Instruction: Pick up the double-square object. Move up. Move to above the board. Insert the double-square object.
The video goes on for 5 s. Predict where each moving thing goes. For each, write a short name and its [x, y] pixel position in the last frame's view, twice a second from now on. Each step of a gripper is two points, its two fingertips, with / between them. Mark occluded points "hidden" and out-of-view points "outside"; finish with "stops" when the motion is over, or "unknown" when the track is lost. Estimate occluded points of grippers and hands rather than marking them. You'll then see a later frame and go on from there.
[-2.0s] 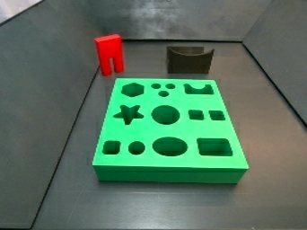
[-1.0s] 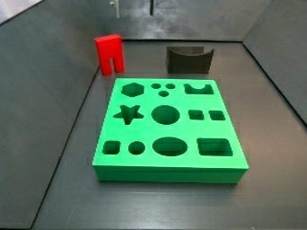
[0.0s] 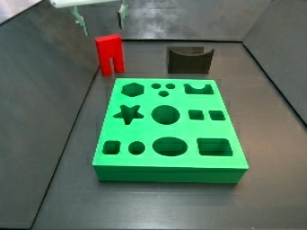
red double-square peg: [110, 54] [110, 54] [109, 54] [108, 54] [105, 55] [104, 48] [104, 33] [105, 17] [106, 3] hidden hidden
gripper: [121, 29]/[90, 35] [123, 39]/[93, 44] [123, 52]/[95, 59] [115, 55]/[102, 58] [113, 56]/[100, 59] [112, 50]/[99, 53] [112, 35]/[98, 38] [114, 11]/[99, 13] outside outside outside

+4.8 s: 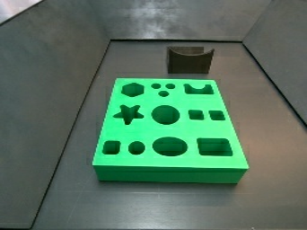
red double-square peg: hidden hidden hidden hidden hidden [197, 9] [206, 23] [214, 34] [216, 52] [214, 71] [212, 88]
gripper: outside outside outside outside outside [211, 6]/[182, 7] [220, 19]/[192, 21] [224, 40]/[199, 42] [233, 54]/[209, 55] [235, 79]/[213, 81] [221, 93]/[200, 95]

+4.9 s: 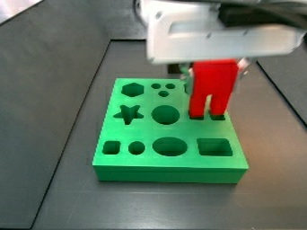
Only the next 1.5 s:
red double-square peg: [213, 87] [212, 93] [211, 100] [210, 106]
gripper: [221, 91]/[200, 93] [222, 98]/[201, 100] [223, 99]/[202, 101] [218, 110]/[198, 110]

